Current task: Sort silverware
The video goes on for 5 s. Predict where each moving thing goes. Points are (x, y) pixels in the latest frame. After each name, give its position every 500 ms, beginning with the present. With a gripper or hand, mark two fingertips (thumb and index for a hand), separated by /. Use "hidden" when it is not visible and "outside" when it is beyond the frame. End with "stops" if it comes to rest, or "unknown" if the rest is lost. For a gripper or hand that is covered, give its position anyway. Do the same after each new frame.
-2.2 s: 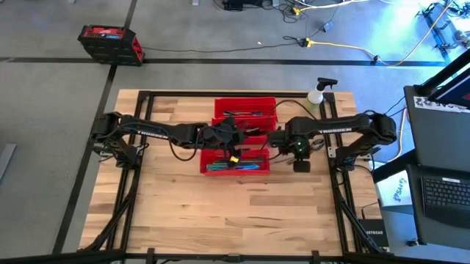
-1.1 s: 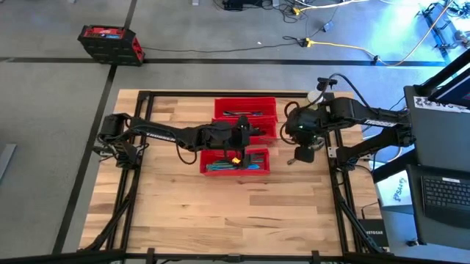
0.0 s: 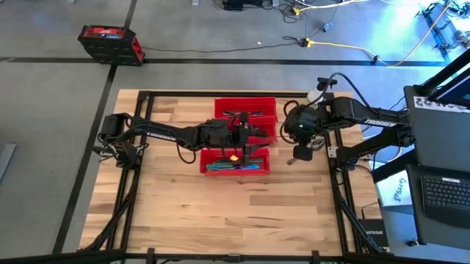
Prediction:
metal fork: (245, 132) (245, 132) (245, 132) (245, 132) (245, 132) (245, 132) (245, 132) (245, 132) (245, 132) (251, 126) (249, 111)
robot's left gripper: (268, 136)/(269, 143) (269, 141)/(269, 143) (268, 132)/(268, 142) (267, 131)/(267, 142) (266, 137)/(266, 138) (267, 139)/(267, 141) (267, 137)/(267, 139) (267, 137)/(267, 138) (266, 134)/(266, 134) (265, 127)/(265, 127) (255, 108)/(255, 108)
robot's right gripper: (290, 138)/(290, 138) (289, 137)/(289, 137) (289, 137)/(289, 137) (289, 137)/(289, 137) (289, 137)/(289, 137) (289, 137)/(289, 137) (289, 137)/(289, 137) (289, 137)/(289, 137) (289, 137)/(289, 137) (280, 138)/(281, 128) (277, 124)/(282, 107)

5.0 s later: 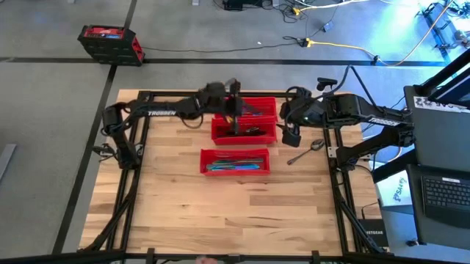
human hand: (216, 263)/(210, 259) (213, 244)/(212, 233) (217, 241)/(216, 230) (216, 240)/(215, 221) (216, 247)/(211, 234) (212, 263)/(207, 257) outside outside outside outside outside
robot's left gripper: (255, 108)/(255, 108) (240, 94)/(240, 95) (241, 102)/(241, 102) (240, 104)/(239, 107) (245, 91)/(243, 97) (248, 110)/(246, 118) (238, 140)/(235, 148) (235, 143)/(233, 151) (235, 143)/(233, 151) (235, 142)/(233, 150) (235, 140)/(234, 148)
robot's right gripper: (277, 124)/(282, 107) (276, 122)/(282, 106) (279, 123)/(286, 108) (278, 126)/(285, 111) (291, 136)/(296, 121) (292, 135)/(298, 121) (311, 143)/(312, 130) (308, 148)/(305, 137) (309, 154)/(306, 143) (310, 154)/(307, 146) (310, 151)/(310, 150)

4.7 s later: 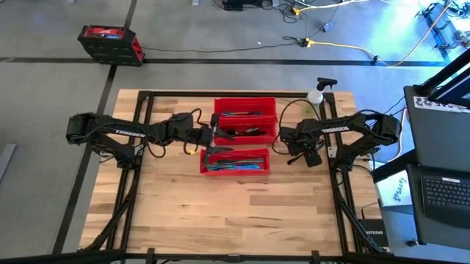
silver spoon: (307, 151) (306, 148) (306, 145) hidden hidden hidden hidden (246, 133) stops
robot's left gripper: (235, 141)/(233, 149) (235, 139)/(234, 147) (235, 137)/(234, 145) (235, 136)/(234, 144) (233, 134)/(232, 142) (229, 137)/(228, 144) (224, 143)/(223, 150) (202, 148)/(202, 156) (188, 165)/(187, 169) (195, 167)/(195, 167) (207, 169)/(207, 169)
robot's right gripper: (310, 153)/(308, 148) (311, 151)/(311, 150) (309, 146)/(309, 146) (306, 143)/(306, 143) (268, 128)/(268, 128) (254, 131)/(254, 131) (249, 131)/(249, 127) (247, 130)/(246, 124) (261, 160)/(261, 159) (280, 167)/(280, 167) (289, 167)/(289, 167)

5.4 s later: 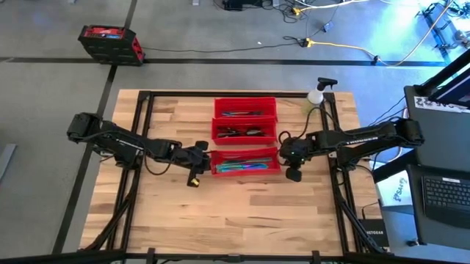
red bin with knives: (245, 161) (245, 162) (245, 162) (245, 162) (245, 162) (245, 161) (245, 155) (244, 149) (245, 144) (245, 141) (245, 137)
red bin with spoons: (244, 131) (244, 131) (244, 131) (244, 131) (244, 131) (244, 131) (244, 131) (243, 127) (243, 123) (244, 120) (243, 117)
red bin with forks: (245, 109) (245, 109) (245, 109) (245, 109) (245, 109) (245, 109) (245, 109) (245, 106) (245, 103) (246, 100) (246, 98)
silver spoon: (246, 133) (246, 133) (246, 133) (246, 133) (246, 133) (246, 133) (246, 133) (245, 130) (245, 125) (244, 122) (244, 119)
metal fork: (243, 113) (243, 113) (243, 113) (243, 113) (243, 113) (243, 113) (243, 113) (242, 110) (242, 106) (243, 103) (244, 101)
robot's left gripper: (212, 169)/(212, 169) (212, 166)/(212, 166) (204, 173)/(204, 173) (214, 189)/(214, 189) (224, 185)/(224, 185) (225, 176)/(225, 176) (225, 168)/(225, 168) (225, 160)/(225, 160) (225, 153)/(225, 153) (225, 152)/(225, 152) (225, 146)/(225, 146)
robot's right gripper: (284, 165)/(284, 165) (288, 167)/(288, 167) (276, 179)/(276, 179) (270, 185)/(270, 185) (268, 178)/(268, 178) (268, 172)/(268, 172) (267, 165)/(267, 165) (265, 158)/(265, 158) (265, 156)/(265, 156) (266, 149)/(266, 149) (264, 148)/(264, 148)

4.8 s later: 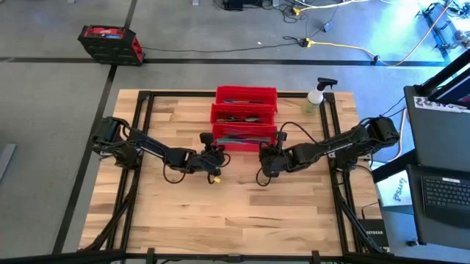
robot's left gripper: (225, 147)/(225, 147) (226, 146)/(226, 146) (227, 147)/(227, 147) (237, 167)/(237, 167) (232, 164)/(232, 164) (209, 155)/(209, 155) (201, 149)/(201, 149) (193, 151)/(193, 151) (188, 149)/(188, 149) (188, 147)/(188, 147) (184, 142)/(184, 142)
robot's right gripper: (265, 148)/(265, 148) (265, 145)/(265, 145) (265, 149)/(265, 149) (255, 173)/(255, 173) (249, 170)/(249, 170) (267, 157)/(267, 157) (285, 151)/(285, 151) (291, 149)/(291, 149) stops

